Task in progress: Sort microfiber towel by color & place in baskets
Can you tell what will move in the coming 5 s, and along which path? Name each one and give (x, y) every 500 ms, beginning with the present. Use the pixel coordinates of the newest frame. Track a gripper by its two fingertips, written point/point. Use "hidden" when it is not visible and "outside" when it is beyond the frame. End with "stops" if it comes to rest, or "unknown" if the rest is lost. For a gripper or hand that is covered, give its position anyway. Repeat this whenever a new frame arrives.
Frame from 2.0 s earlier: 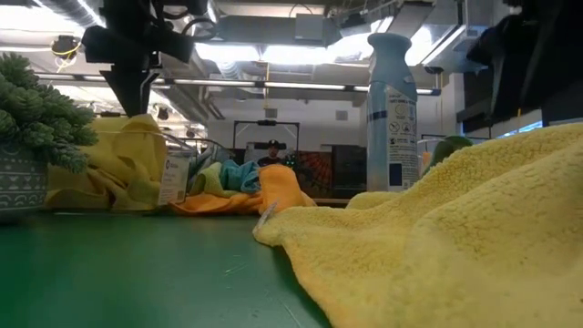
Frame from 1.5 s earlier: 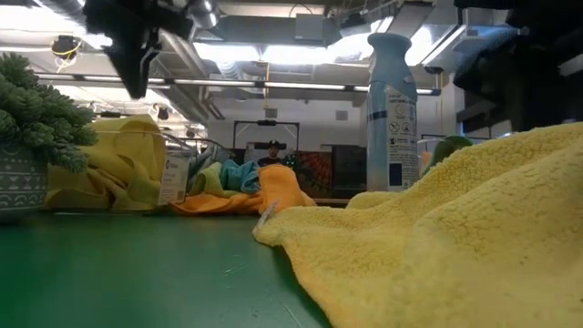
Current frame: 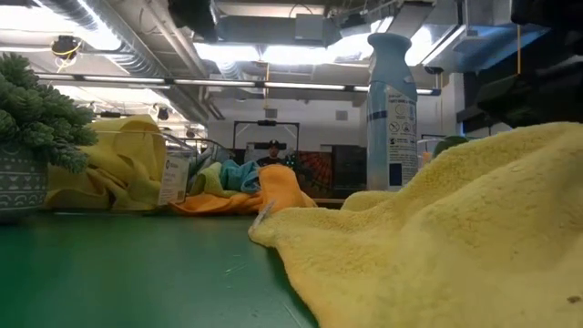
yellow microfiber towel: (457, 235) (459, 216) (440, 176) (396, 116) (366, 70) (369, 59) (290, 36) (230, 14) (167, 76) (120, 127) (99, 151)
robot's left gripper: (213, 41)/(210, 28) (214, 26)/(208, 9) outside (286, 6)/outside outside outside outside outside (158, 21)/(158, 21) (118, 115)/(118, 115) (53, 164)/(53, 164)
robot's right gripper: outside outside (440, 62)/(439, 63) (400, 31)/(398, 31) outside outside outside outside outside stops

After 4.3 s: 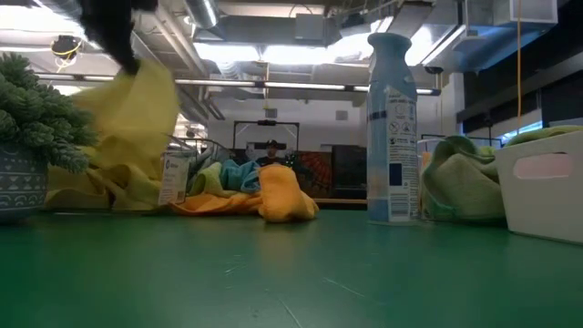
yellow microfiber towel: (129, 114) (105, 148) (97, 153) stops
robot's left gripper: (138, 74)/(138, 74) (67, 159)/(67, 159) (56, 163)/(56, 163) (81, 137)/(81, 134) (84, 109)/(85, 101) (204, 55)/(205, 41) (252, 98)/(257, 91) (246, 154)/(253, 154) (256, 160)/(263, 159) (248, 165)/(255, 165) (249, 166)/(251, 166)
robot's right gripper: outside outside outside outside outside outside outside outside (437, 22)/(438, 26) (441, 94)/(443, 97) (432, 111)/(434, 115)

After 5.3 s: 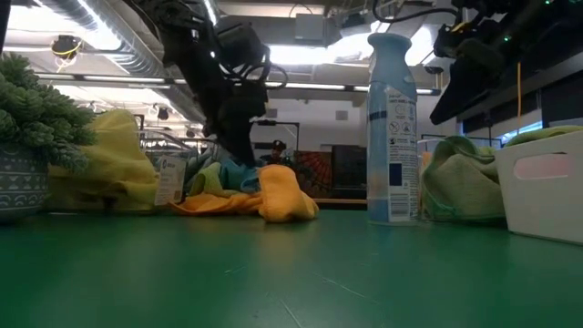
teal microfiber towel: (240, 178) (277, 145) (292, 82) (235, 66) (187, 93) (172, 116) (164, 136) (160, 149) stops
robot's left gripper: (253, 164)/(253, 164) (295, 97)/(295, 97) (292, 15)/(292, 15) outside (198, 38)/(198, 38) (175, 101)/(175, 101) (131, 145)/(131, 145) (121, 148)/(122, 151) (136, 137)/(139, 141) (174, 106)/(178, 109) (247, 83)/(251, 79)

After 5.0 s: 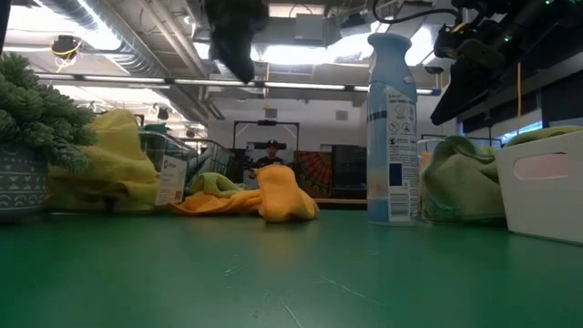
orange microfiber towel: (264, 199) (264, 199) (264, 199) (264, 199) (264, 200) (264, 201) (266, 191) (269, 180) (261, 148) (322, 109) (304, 111)
robot's left gripper: (247, 83)/(251, 79) (269, 74)/(270, 67) (285, 135)/(285, 134) (281, 154)/(280, 154) (267, 190)/(267, 192) (274, 196)/(273, 199) (273, 197)/(273, 197) (274, 137)/(274, 137) (284, 29)/(284, 29) outside outside
robot's right gripper: (433, 111)/(435, 116) (433, 111)/(435, 116) (433, 111)/(435, 116) (433, 111)/(436, 116) (434, 111)/(436, 116) (434, 111)/(436, 116) (434, 111)/(436, 116) (433, 111)/(435, 116) (408, 56)/(410, 64) outside outside

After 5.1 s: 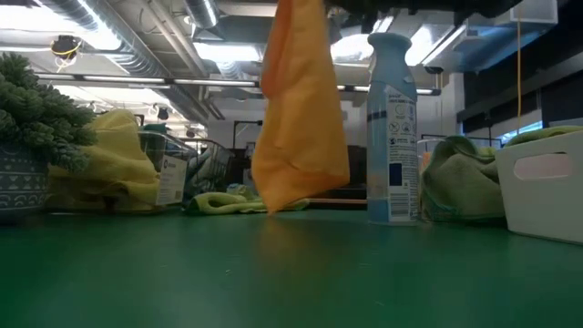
orange microfiber towel: (300, 111) (295, 110) (308, 113) (316, 109) (337, 100) (373, 90) (410, 80) (428, 108) (421, 137) (421, 160) (423, 165)
robot's right gripper: outside outside outside outside outside outside outside (404, 28)/(404, 28) (398, 86)/(398, 86) (415, 137)/(415, 137) (440, 169)/(440, 169)

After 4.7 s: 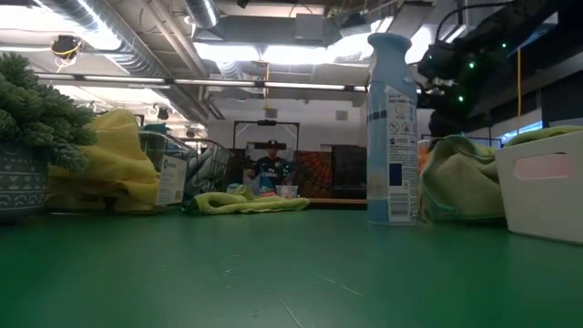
robot's right gripper: (428, 153)/(428, 153) (443, 171)/(443, 171) (444, 152)/(446, 149) (462, 114)/(467, 117) (473, 111)/(481, 116) (474, 146)/(484, 150) (459, 153)/(459, 153) (427, 133)/(428, 133) (431, 168)/(431, 168) (431, 175)/(433, 175) (430, 169)/(440, 167)

